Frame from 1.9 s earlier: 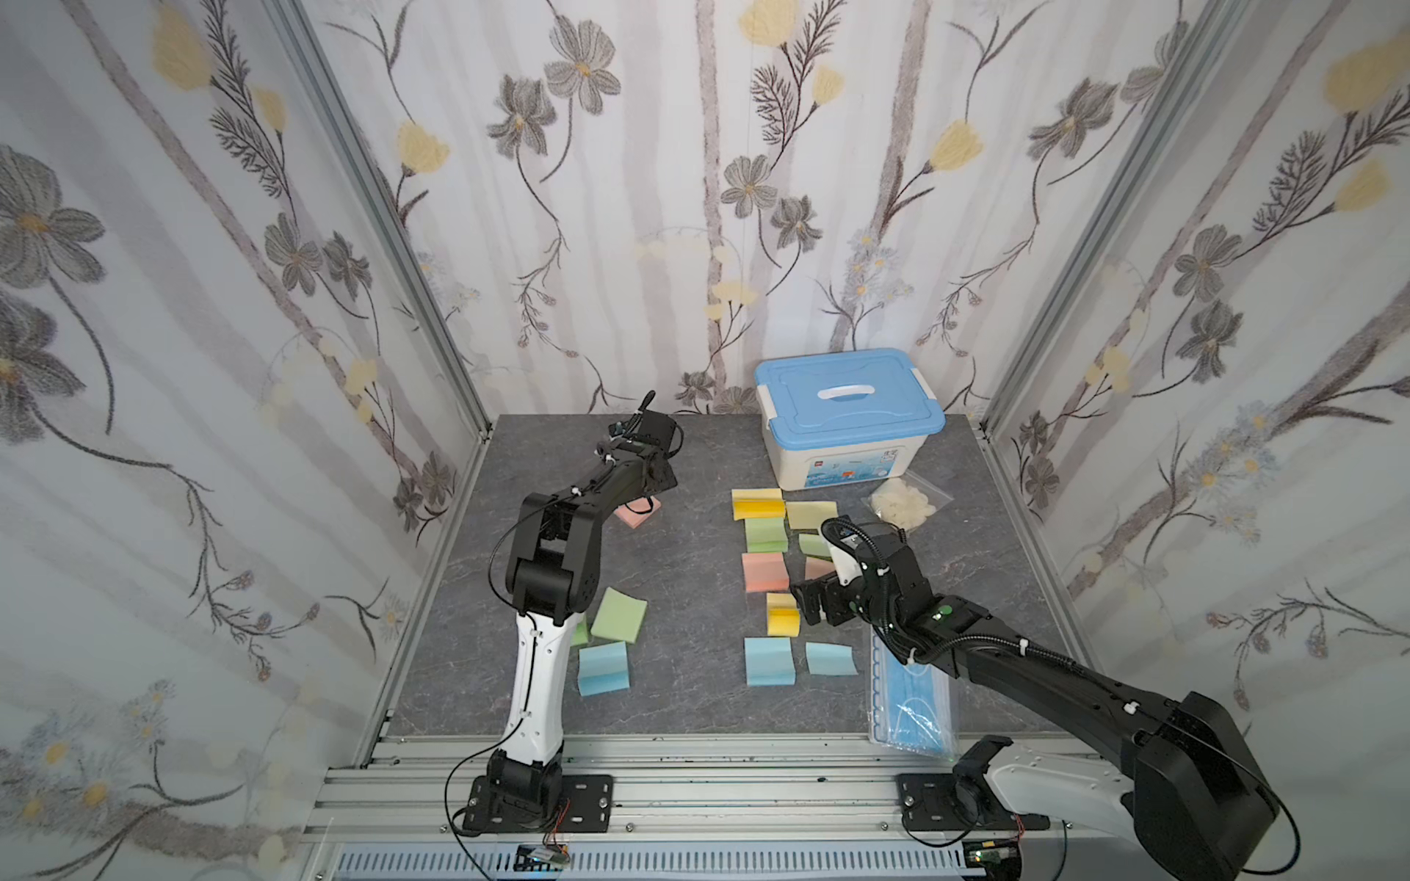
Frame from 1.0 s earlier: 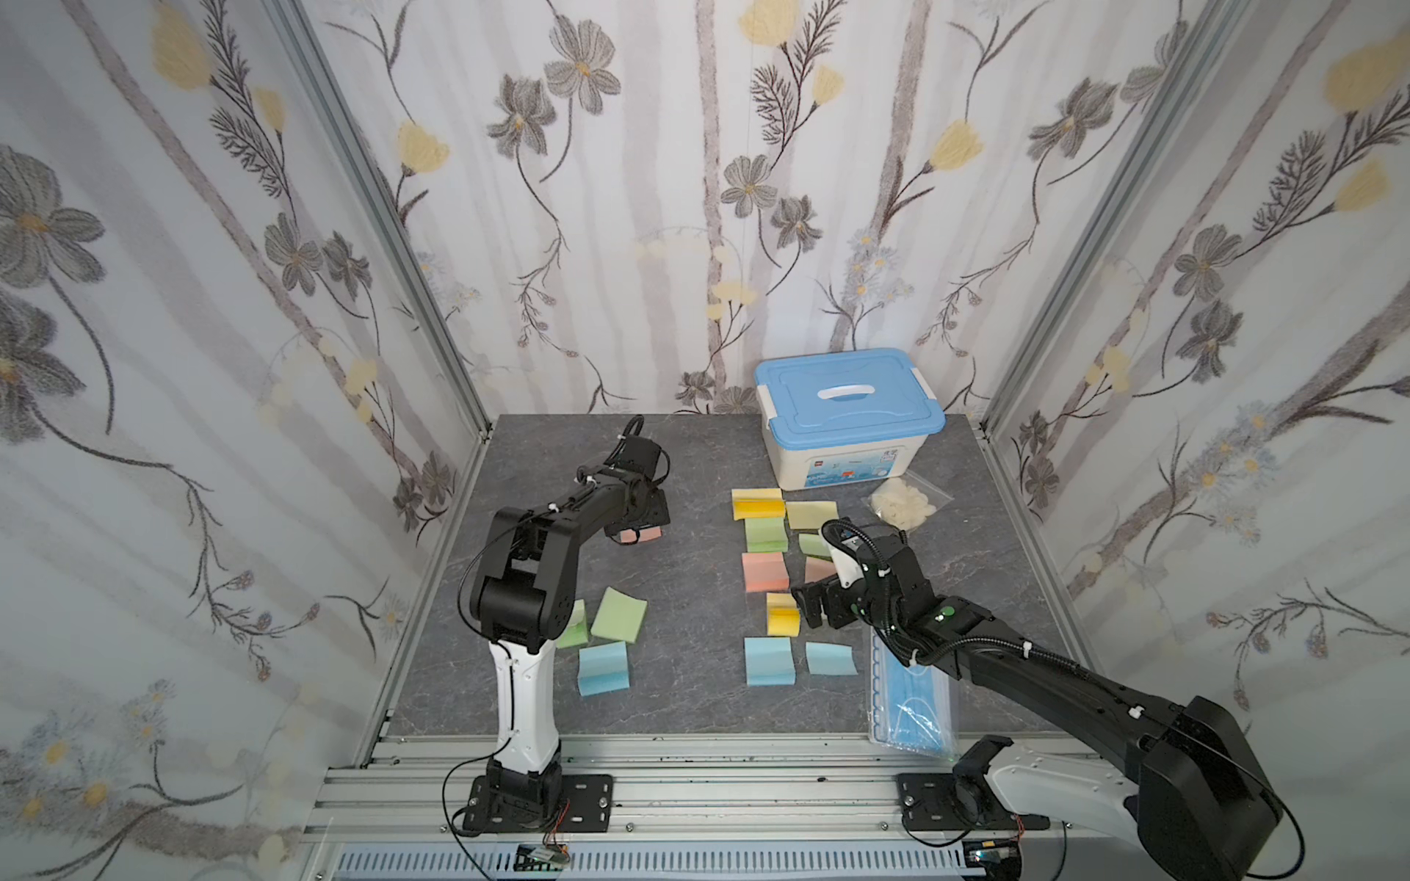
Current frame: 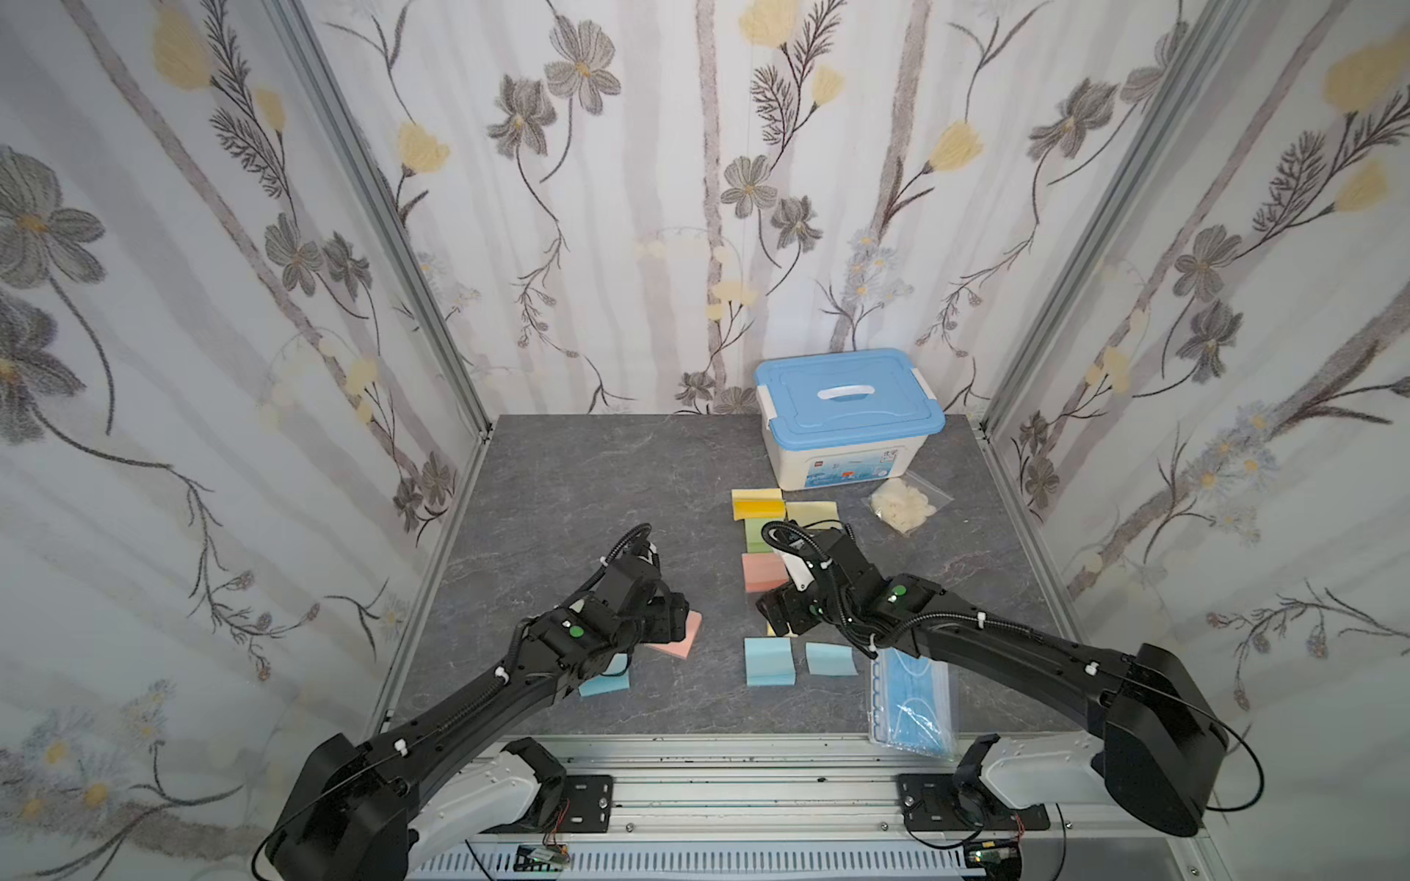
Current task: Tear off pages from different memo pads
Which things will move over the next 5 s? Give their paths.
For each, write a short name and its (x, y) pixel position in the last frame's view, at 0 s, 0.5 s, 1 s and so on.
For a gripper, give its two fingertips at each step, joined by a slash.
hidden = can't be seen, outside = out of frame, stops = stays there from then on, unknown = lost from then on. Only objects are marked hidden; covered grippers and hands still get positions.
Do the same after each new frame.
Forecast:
left gripper: (667, 639)/(681, 623) (647, 649)/(659, 634) (627, 659)/(637, 644) (613, 667)/(621, 652) (626, 672)/(634, 654) (632, 678)/(641, 656) (636, 680)/(647, 656) (670, 678)/(676, 656) stops
right gripper: (758, 603)/(778, 634) (726, 609)/(744, 634) (693, 614)/(710, 634) (674, 621)/(692, 637) (696, 628)/(712, 645) (661, 603)/(674, 619) (692, 612)/(707, 629) (723, 637)/(738, 654) stops

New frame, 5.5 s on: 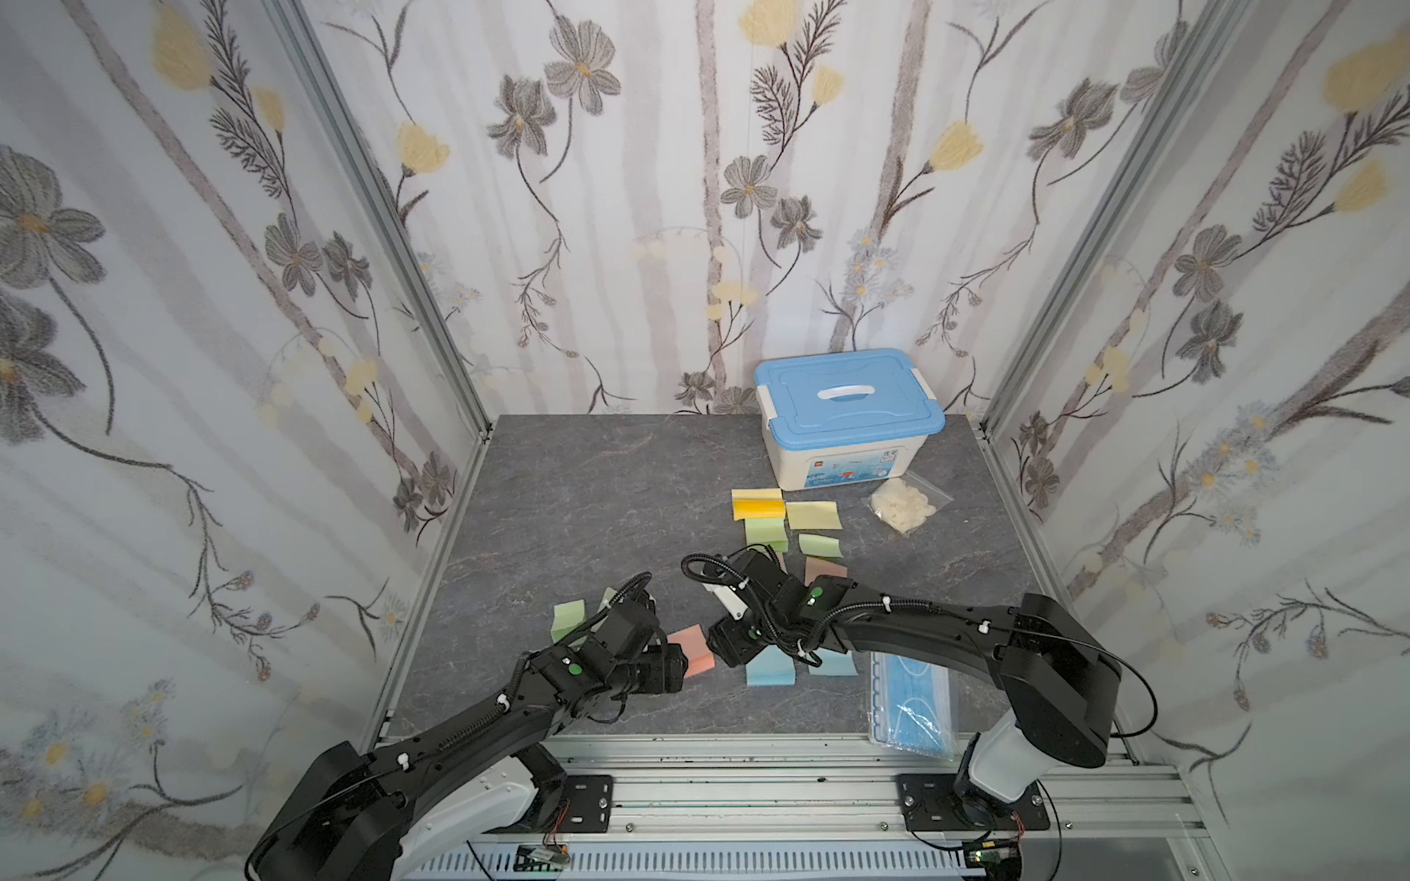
left gripper: (676, 676)/(685, 659) (676, 678)/(684, 659) (675, 679)/(682, 660) (673, 679)/(680, 660) (670, 678)/(677, 659) (647, 670)/(648, 636) (625, 670)/(619, 630) (624, 670)/(617, 630) (622, 671)/(615, 632) (621, 674)/(615, 634) (648, 679)/(655, 636)
right gripper: (709, 643)/(727, 665) (707, 645)/(726, 667) (705, 648)/(724, 670) (703, 650)/(723, 672) (696, 648)/(714, 668) (685, 646)/(705, 664) (685, 656)/(709, 671) (687, 667)/(717, 677) (684, 666)/(715, 673) (680, 662)/(703, 668) (684, 627)/(697, 636)

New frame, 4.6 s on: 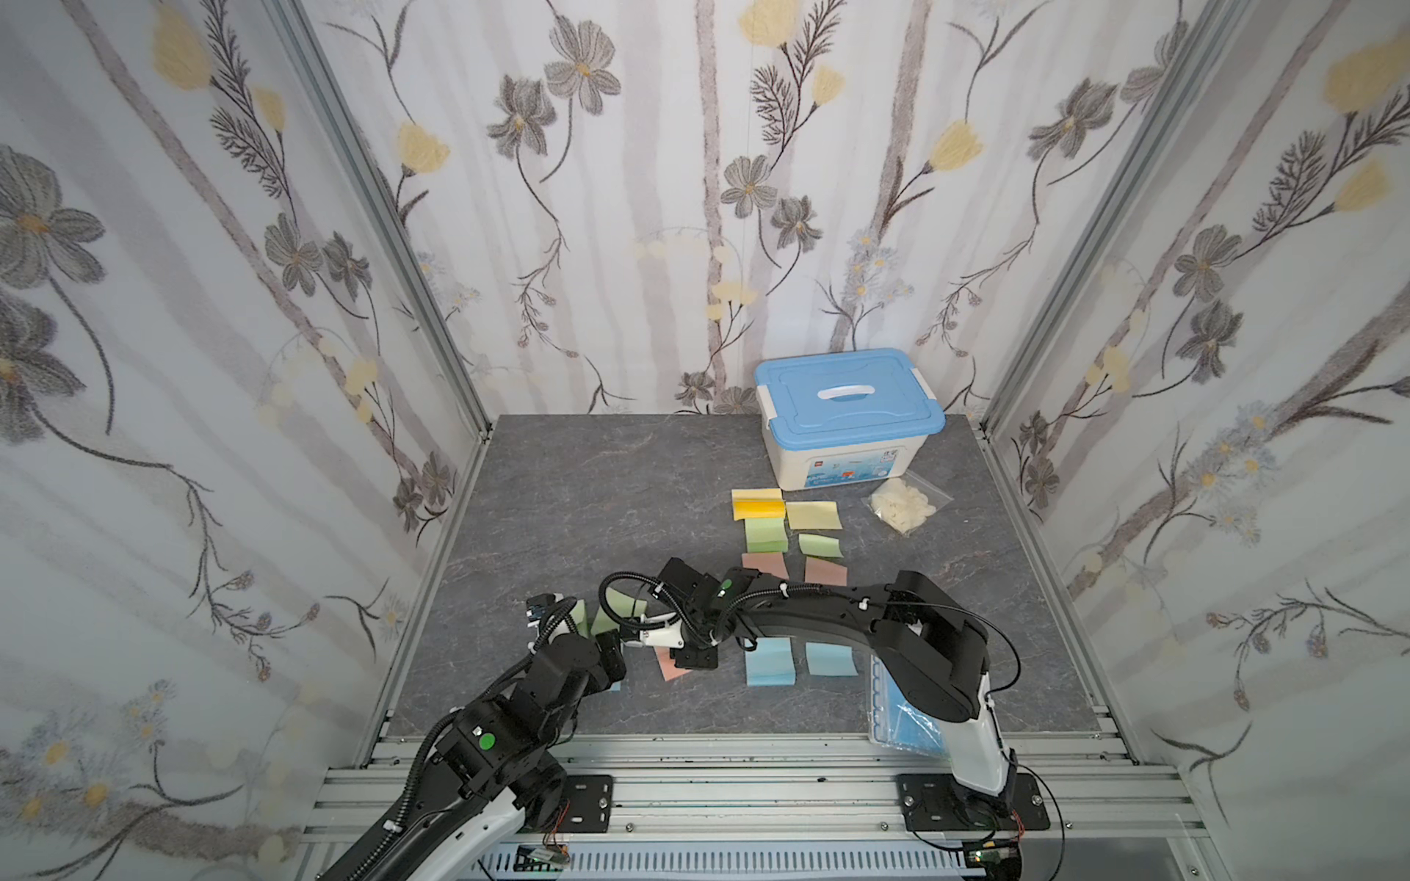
pink memo pad: (681, 652) (679, 623) (687, 656) (685, 629) (615, 608) (613, 590) (627, 554) (646, 523) (658, 514) stops
pink memo page: (681, 652) (679, 623) (694, 634) (703, 606) hidden hidden (705, 518) stops
green memo pad: (619, 617) (619, 617) (619, 617) (619, 617) (619, 617) (619, 617) (619, 617) (619, 617) (626, 619) (645, 627) (670, 636)
green memo page: (619, 617) (619, 617) (619, 617) (619, 617) (619, 617) (619, 617) (619, 617) (619, 617) (626, 619) (645, 627) (670, 636)
left gripper: (621, 674)/(615, 634) (654, 681)/(665, 637) (674, 694)/(705, 648) (679, 643)/(685, 632) (617, 634)/(615, 623) (617, 617)/(613, 606) (626, 571)/(623, 560) (644, 531)/(646, 521) (659, 533)/(665, 524) (659, 592)/(669, 583) (671, 626)/(684, 616)
right gripper: (679, 661)/(701, 667) (685, 619)/(696, 628) (698, 628)/(703, 634) (708, 598)/(712, 604) (712, 546)/(718, 553) (696, 520)/(703, 526) (707, 510)/(730, 528) (736, 541)/(768, 570) (760, 566)/(791, 608) (755, 594)/(786, 634) (759, 610)/(788, 650)

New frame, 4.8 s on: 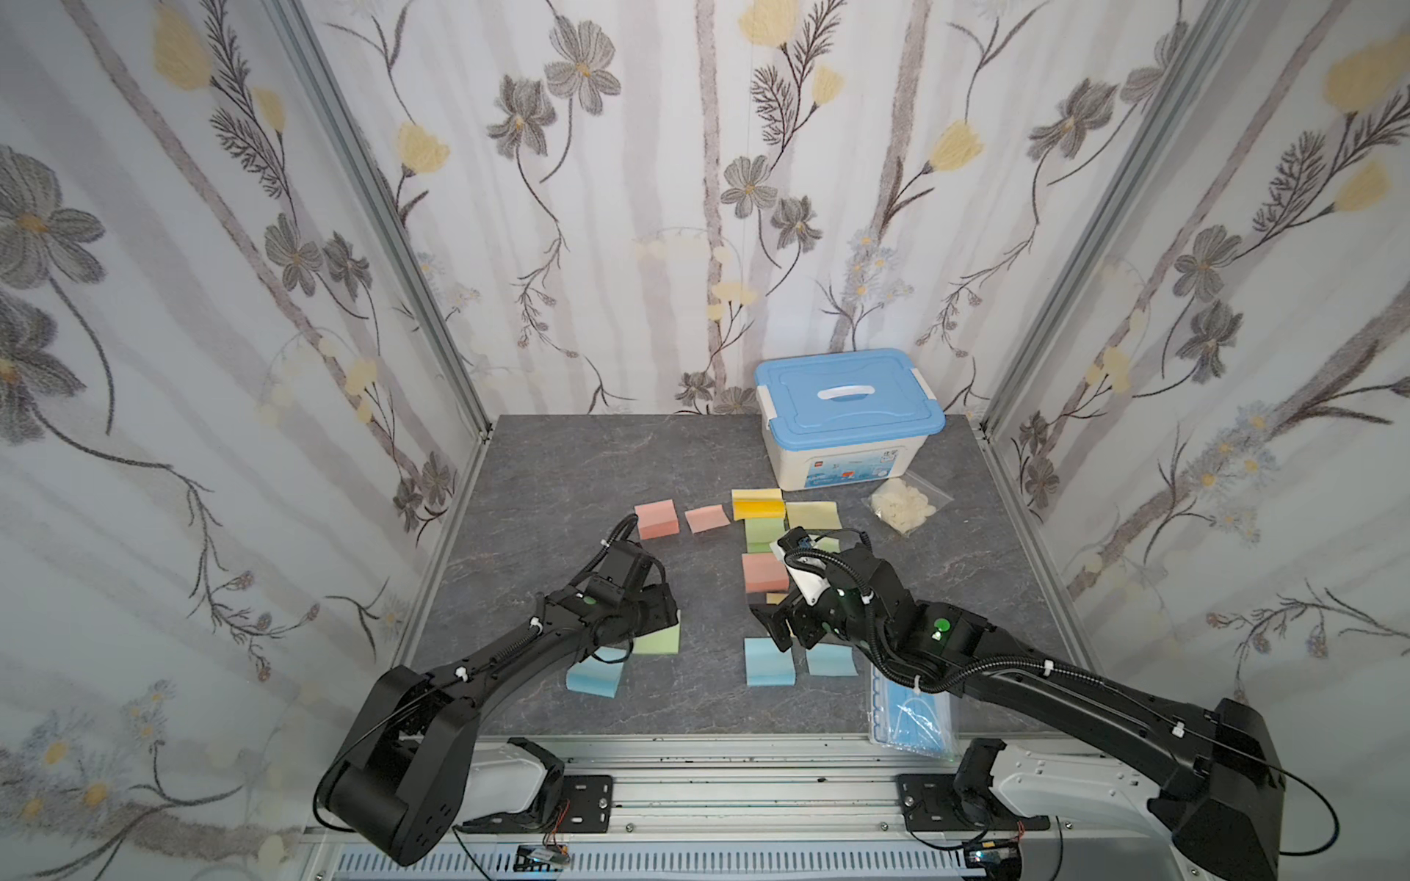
green memo pad: (656, 632) (698, 643) (698, 642) (690, 630) (679, 616) (677, 614) (679, 615) (681, 617) (679, 617) (673, 615) (693, 603)
green memo page: (656, 632) (698, 643) (698, 642) (690, 630) (679, 616) (677, 614) (679, 615) (681, 617) (679, 617) (673, 615) (689, 592)
left gripper: (659, 628)/(672, 619) (696, 621)/(709, 610) (666, 614)/(679, 603) (650, 616)/(662, 605) (649, 630)/(659, 618) (649, 638)/(657, 625) (651, 636)/(659, 623) (652, 633)/(661, 620) (652, 632)/(661, 619) (627, 632)/(630, 604) (645, 646)/(660, 603)
right gripper: (751, 610)/(782, 650) (775, 610)/(800, 652) (730, 653)/(749, 688) (701, 655)/(718, 681) (696, 630)/(713, 652) (695, 632)/(714, 655) (692, 637)/(712, 658) (684, 633)/(704, 655) (673, 624)/(691, 643) (670, 619)/(686, 635) (697, 588)/(708, 598)

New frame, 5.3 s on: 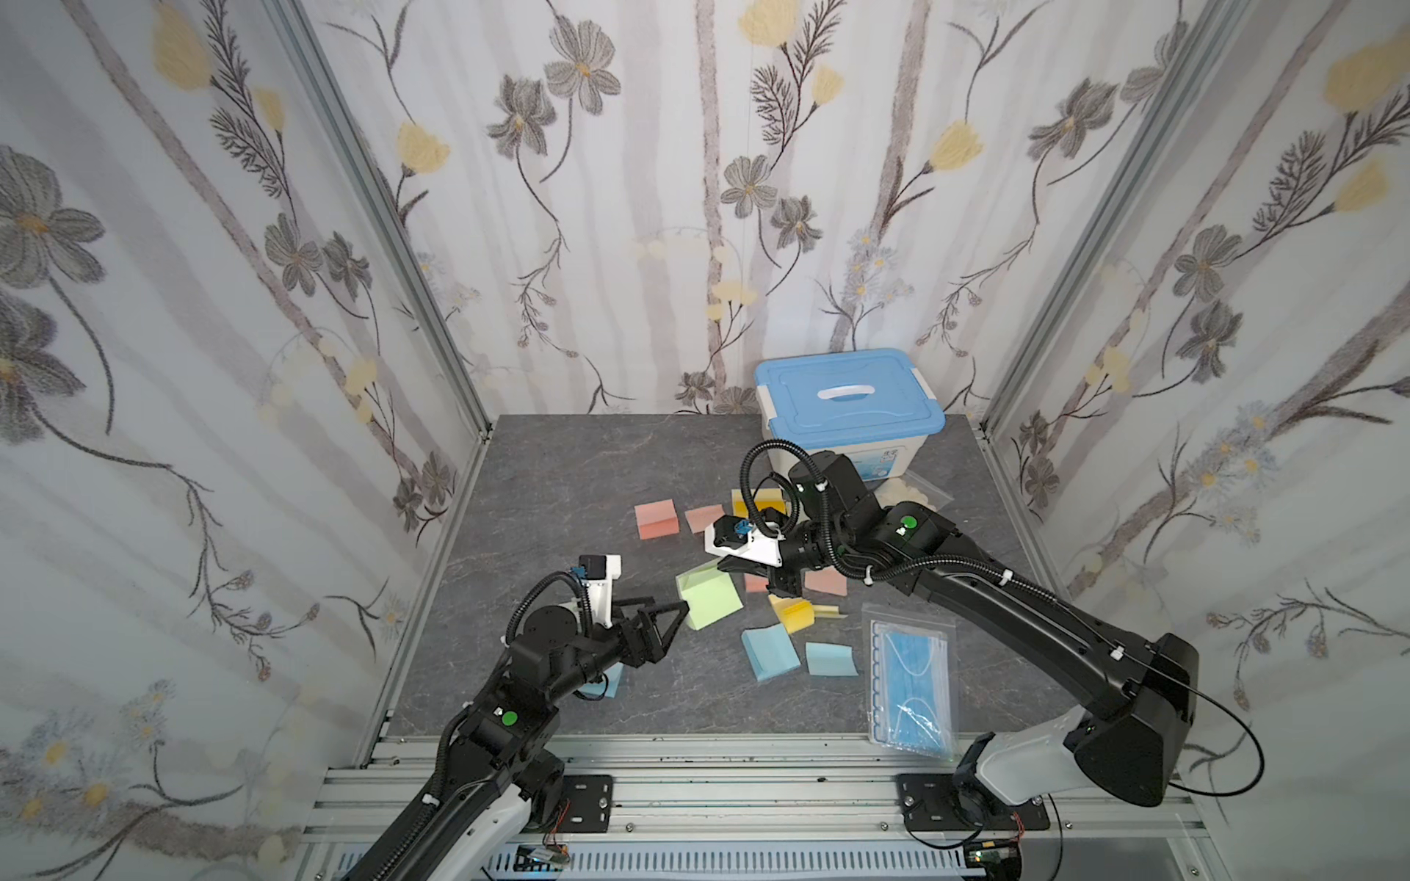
green memo pad: (709, 595) (709, 611) (679, 595) (636, 595) (629, 595) (648, 576) (661, 562) stops
green memo page: (703, 575) (703, 590) (698, 558) (700, 523) (708, 542) (714, 559) stops
blue memo pad: (595, 672) (595, 672) (595, 672) (595, 672) (595, 672) (595, 672) (595, 672) (595, 672) (595, 672) (614, 669) (672, 661)
left gripper: (661, 656)/(687, 603) (675, 656)/(700, 619) (665, 622)/(672, 610) (630, 625)/(634, 611) (625, 626)/(627, 612) (642, 597)/(646, 585) (650, 574)/(657, 563) (650, 565)/(658, 552) (631, 601)/(640, 587) (619, 662)/(633, 652) (670, 672)/(683, 661)
right gripper: (718, 564)/(725, 570) (720, 576)/(726, 583) (715, 556)/(722, 562) (712, 531)/(719, 539) (719, 550)/(729, 559) (738, 583)/(764, 598) (764, 583)/(792, 614) (787, 576)/(811, 618) (801, 571)/(822, 614) (808, 567)/(824, 611) (800, 577)/(817, 619)

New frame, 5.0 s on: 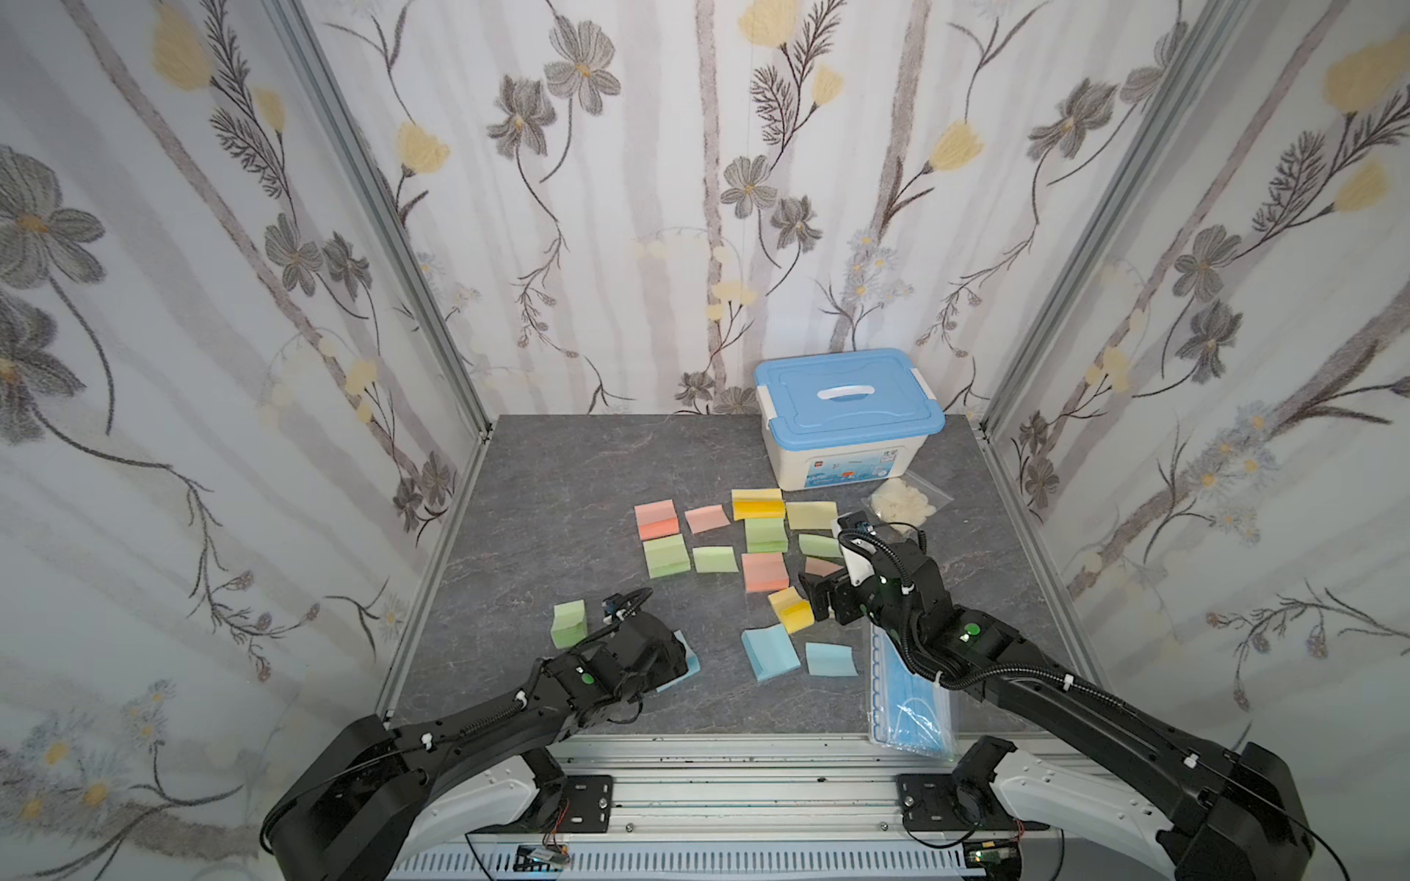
blue memo pad: (672, 661) (695, 657) (712, 654) (712, 654) (711, 655) (710, 656) (709, 659) (712, 648) (712, 640) (697, 640) (659, 623)
left gripper: (670, 672)/(683, 661) (676, 673)/(687, 661) (683, 675)/(692, 662) (689, 679)/(698, 664) (686, 680)/(694, 661) (673, 679)/(680, 652) (654, 684)/(657, 650) (660, 690)/(673, 649) (683, 680)/(701, 648) (683, 659)/(695, 646) (648, 645)/(654, 632)
right gripper: (800, 577)/(817, 619) (777, 613)/(799, 651) (758, 642)/(784, 676) (750, 652)/(777, 682) (737, 656)/(763, 683) (715, 654)/(740, 678) (711, 660)/(734, 673) (715, 638)/(730, 646) (720, 622)/(728, 629) (731, 622)/(739, 629) (760, 595)/(769, 603)

